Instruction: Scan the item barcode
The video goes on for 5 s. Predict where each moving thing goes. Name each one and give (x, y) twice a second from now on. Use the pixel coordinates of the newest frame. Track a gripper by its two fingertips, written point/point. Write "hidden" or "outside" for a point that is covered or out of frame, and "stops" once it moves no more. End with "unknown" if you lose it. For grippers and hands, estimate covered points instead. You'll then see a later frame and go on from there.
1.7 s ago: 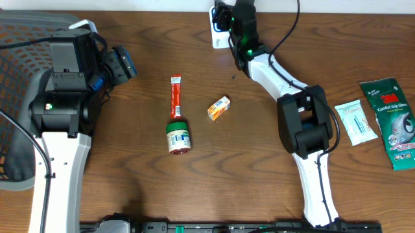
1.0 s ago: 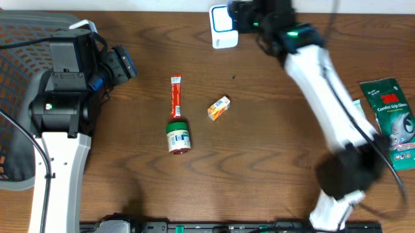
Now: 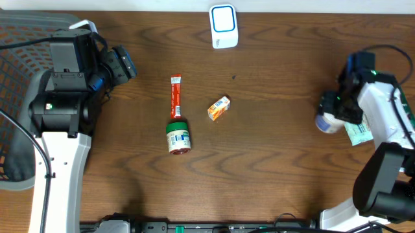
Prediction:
white tub with blue label: (331, 120) (344, 123) (357, 126) (365, 127) hidden (365, 127) stops
pale teal wipes pack: (356, 122) (365, 122) (373, 122) (379, 122) stops
green 3M gloves pack: (394, 123) (397, 121) (400, 118) stops
robot's right gripper: (321, 112)/(344, 119) (353, 119)/(372, 133) (356, 117)/(380, 138) (348, 83)/(375, 103) (259, 77)/(282, 94) (205, 91)/(229, 106) (204, 92)/(225, 107) (208, 100)/(224, 114) (216, 102)/(227, 112) (219, 105)/(225, 110) (216, 108)/(225, 112)

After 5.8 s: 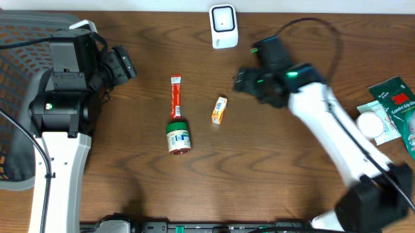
small orange packet: (219, 110) (219, 110) (221, 112) (229, 111) (238, 110) hidden hidden hidden hidden (232, 115) (242, 108)
robot's right gripper: (237, 83)/(264, 93) (239, 91)/(252, 95) (208, 116)/(208, 116) (234, 106)/(238, 106) (222, 105)/(242, 103) (220, 111)/(232, 105) (223, 114)/(236, 107) (228, 115)/(237, 110) (235, 114)/(235, 114) (223, 116)/(223, 115) (246, 109)/(246, 109)

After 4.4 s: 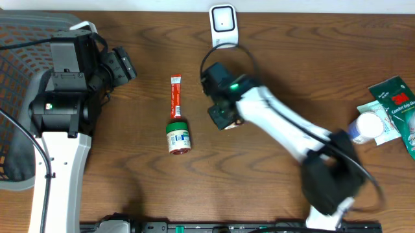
small orange packet: (230, 118) (239, 108) (250, 108) (246, 91) (234, 38) (226, 4) (228, 14) (225, 18) (221, 18) (219, 19) (260, 40)
robot's right gripper: (225, 117)/(225, 117) (243, 110)/(243, 110) (257, 107)/(257, 107) (251, 105)/(251, 105) (242, 24)/(242, 24) outside (233, 16)/(233, 16) (225, 17)/(225, 17) (225, 17)/(225, 17) (224, 18)/(224, 18) (249, 16)/(250, 16)

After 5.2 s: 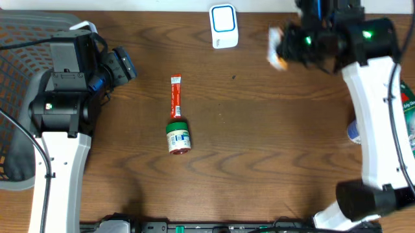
small orange packet: (277, 49) (299, 78) (320, 108) (338, 132) (338, 132) hidden hidden (338, 132) stops
robot's left gripper: (96, 68)/(126, 56) (96, 68)/(126, 56) (96, 68)/(126, 56) (96, 68)/(126, 56) (96, 68)/(126, 56) (96, 68)/(126, 56) (96, 68)/(126, 56) (99, 69)/(128, 58) (141, 110)/(142, 110) (148, 128)/(149, 127) (161, 138)/(162, 137)
robot's right gripper: (277, 46)/(277, 46) (312, 105)/(312, 105) (326, 124)/(326, 124) (312, 133)/(343, 130) (308, 130)/(340, 126) (242, 109)/(262, 103) (200, 124)/(226, 116) (201, 124)/(229, 116) (203, 126)/(230, 120) (191, 126)/(216, 123) (187, 132)/(210, 131)

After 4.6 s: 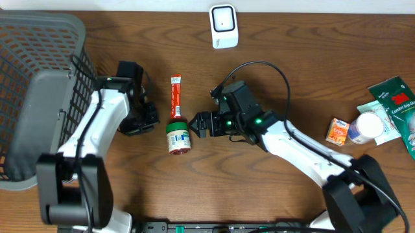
jar with green lid: (178, 138) (184, 137) (190, 137) (192, 137) (195, 137) (198, 137) (202, 138) (207, 138) (217, 138) (221, 138) (224, 137)
robot's left gripper: (149, 130)/(150, 130) (165, 141)/(166, 141) (177, 144)/(179, 143) (178, 142)/(180, 141) (181, 141)/(183, 141) (184, 142)/(186, 142) (187, 143)/(189, 142) (192, 143)/(194, 143) (202, 144)/(205, 143) (207, 143)/(209, 143) (210, 144)/(211, 144)
robot's right gripper: (189, 126)/(214, 124) (187, 133)/(210, 132) (188, 132)/(210, 131) (204, 128)/(226, 126) (206, 130)/(230, 127) (207, 131)/(233, 126) (207, 132)/(234, 127) (207, 133)/(234, 128) (207, 132)/(235, 128) (211, 136)/(237, 134) (217, 139)/(242, 138)

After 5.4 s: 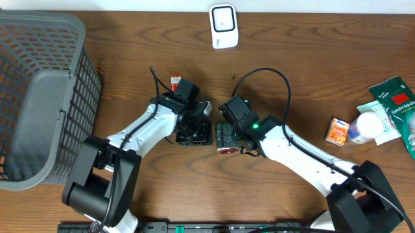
jar with green lid: (227, 137) (234, 137) hidden hidden hidden hidden hidden hidden hidden hidden (247, 133)
robot's left gripper: (210, 143)/(211, 143) (208, 143)/(209, 143) (207, 143)/(209, 143) (207, 143)/(209, 143) (207, 143)/(209, 143) (207, 143)/(209, 143) (207, 143)/(209, 143) (207, 143)/(210, 143) (203, 142)/(211, 142) (201, 142)/(213, 142) (185, 125)/(201, 125)
robot's right gripper: (219, 137)/(244, 136) (226, 138)/(248, 137) (232, 138)/(253, 136) (236, 141)/(256, 137) (239, 140)/(259, 134) (239, 139)/(260, 134) (241, 140)/(260, 134) (243, 141)/(261, 135) (243, 142)/(262, 136) (245, 143)/(262, 137) (239, 138)/(257, 133)

